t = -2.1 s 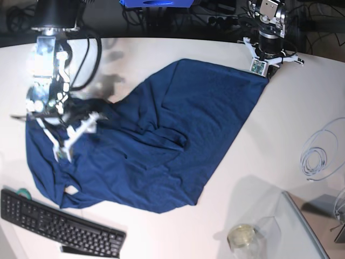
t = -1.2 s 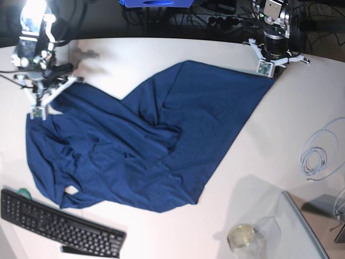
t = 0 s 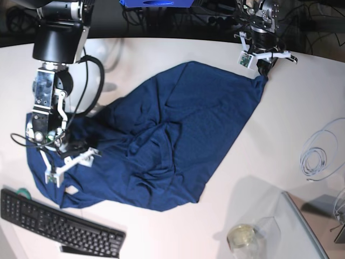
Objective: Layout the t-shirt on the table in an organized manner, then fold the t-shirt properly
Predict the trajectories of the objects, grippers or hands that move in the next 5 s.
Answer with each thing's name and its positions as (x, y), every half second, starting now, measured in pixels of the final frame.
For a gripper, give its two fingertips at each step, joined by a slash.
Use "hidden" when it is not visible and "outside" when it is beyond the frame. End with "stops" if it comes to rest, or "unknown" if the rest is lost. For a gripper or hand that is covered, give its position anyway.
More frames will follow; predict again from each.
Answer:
blue t-shirt: (147, 138) (147, 138) (141, 129) (135, 119) (133, 113) (136, 111) (138, 113) (147, 124) (156, 134) (158, 136) (158, 136)
robot's left gripper: (266, 75)/(266, 74) (267, 76)/(266, 76) (278, 76)/(277, 76) (277, 75)/(276, 75) (278, 74)/(277, 73) (311, 79)/(283, 73) (245, 101)/(245, 101) (244, 115)/(244, 115) (272, 125)/(272, 125) (289, 83)/(289, 83) (272, 81)/(272, 81)
robot's right gripper: (83, 162)/(60, 154) (90, 153)/(69, 144) (69, 125)/(66, 124) (55, 77)/(52, 76) (47, 114)/(27, 111) (38, 121)/(37, 120) (48, 116)/(47, 116) (55, 157)/(55, 157) (47, 185)/(43, 185) (86, 135)/(60, 141) (103, 126)/(78, 134)

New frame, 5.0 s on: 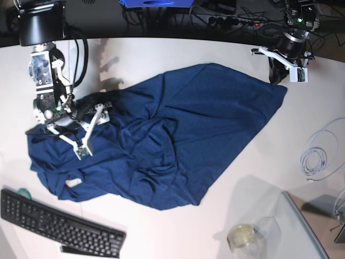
blue t-shirt: (158, 136) (158, 136) (154, 134) (151, 133) (150, 134) (150, 132) (150, 131) (150, 131) (150, 131) (148, 128) (142, 122)
robot's left gripper: (272, 81)/(272, 81) (280, 82)/(280, 82) (287, 81)/(287, 81) (246, 112)/(246, 112) (197, 146)/(197, 146) (216, 150)/(216, 150) (227, 137)/(227, 137) (250, 106)/(250, 106) (247, 102)/(247, 102) (250, 101)/(250, 100) (254, 96)/(254, 96)
robot's right gripper: (103, 126)/(78, 134) (89, 127)/(89, 127) (87, 108)/(87, 109) (82, 89)/(81, 90) (61, 95)/(60, 95) (50, 70)/(49, 70) (52, 87)/(35, 91) (62, 123)/(46, 124) (68, 118)/(53, 115) (59, 111)/(58, 111) (29, 87)/(29, 87)

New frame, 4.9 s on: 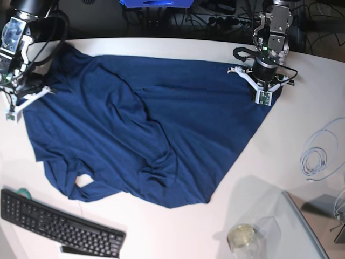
blue t-shirt: (143, 123) (137, 116) (137, 116) (139, 118) (145, 129) (148, 133) (147, 133) (148, 133) (149, 133) (144, 127) (143, 124)
robot's left gripper: (253, 96)/(253, 96) (253, 92)/(253, 92) (247, 126)/(247, 126) (216, 130)/(216, 130) (244, 136)/(244, 136) (263, 151)/(263, 151) (269, 104)/(269, 104) (268, 96)/(268, 96) (293, 92)/(293, 92) (286, 96)/(286, 96) (265, 103)/(265, 103)
robot's right gripper: (32, 95)/(32, 94) (31, 93)/(16, 87) (47, 111)/(36, 109) (43, 99)/(43, 99) (45, 147)/(45, 146) (47, 180)/(47, 180) (95, 124)/(69, 135) (100, 127)/(83, 133) (89, 115)/(88, 115) (94, 61)/(93, 61) (81, 81)/(64, 87)

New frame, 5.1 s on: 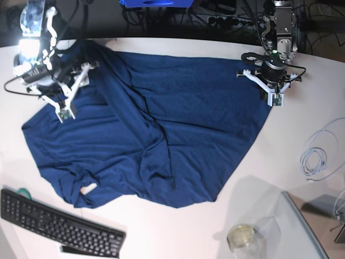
blue t-shirt: (142, 124) (140, 124) (137, 125) (132, 126) (128, 128) (128, 126) (129, 125) (129, 123) stops
robot's left gripper: (263, 98)/(263, 98) (265, 97)/(264, 97) (268, 96)/(268, 96) (257, 109)/(256, 109) (232, 114)/(232, 114) (227, 101)/(227, 101) (243, 103)/(242, 103) (245, 103)/(245, 103) (262, 125)/(262, 125) (252, 125)/(252, 125) (238, 88)/(238, 88)
robot's right gripper: (84, 88)/(68, 92) (85, 99)/(69, 98) (49, 108)/(48, 107) (48, 102)/(47, 102) (52, 108)/(35, 105) (46, 105)/(45, 105) (27, 104)/(26, 104) (16, 96)/(15, 95) (16, 116)/outside (15, 96)/(1, 88) (29, 115)/(14, 110)

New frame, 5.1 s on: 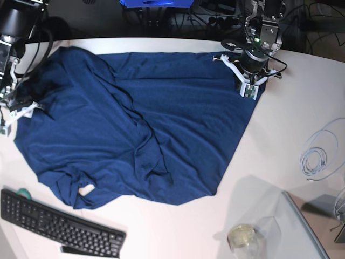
blue t-shirt: (130, 122) (131, 121) (131, 120) (131, 117) (131, 114) stops
robot's left gripper: (238, 87)/(238, 87) (249, 83)/(249, 83) (248, 82)/(248, 82) (249, 81)/(249, 81) (270, 82)/(270, 82) (271, 83)/(271, 83) (286, 79)/(286, 79) (294, 73)/(274, 73) (300, 69)/(281, 69) (297, 67)/(277, 66) (293, 67)/(274, 67)
robot's right gripper: (28, 114)/(12, 109) (48, 89)/(31, 86) (45, 78)/(44, 77) (37, 62)/(37, 62) (32, 57)/(31, 57) (28, 83)/(14, 79) (36, 91)/(22, 87) (40, 90)/(26, 85) (41, 96)/(28, 91) (47, 96)/(33, 91) (51, 95)/(37, 91)

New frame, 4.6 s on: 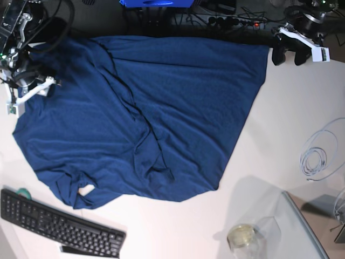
robot's left gripper: (295, 63)/(276, 63) (293, 65)/(274, 65) (288, 58)/(271, 59) (277, 57)/(259, 57) (299, 62)/(281, 63) (298, 66)/(279, 68) (296, 68)/(278, 69) (298, 67)/(280, 69) (282, 71)/(263, 70) (285, 72)/(266, 71) (272, 68)/(253, 63)
robot's right gripper: (48, 97)/(34, 93) (51, 95)/(37, 91) (51, 95)/(37, 91) (51, 95)/(36, 91) (51, 95)/(36, 91) (63, 104)/(49, 99) (59, 104)/(45, 100) (43, 103)/(29, 97) (43, 100)/(30, 94) (43, 100)/(29, 94) (42, 97)/(28, 91)

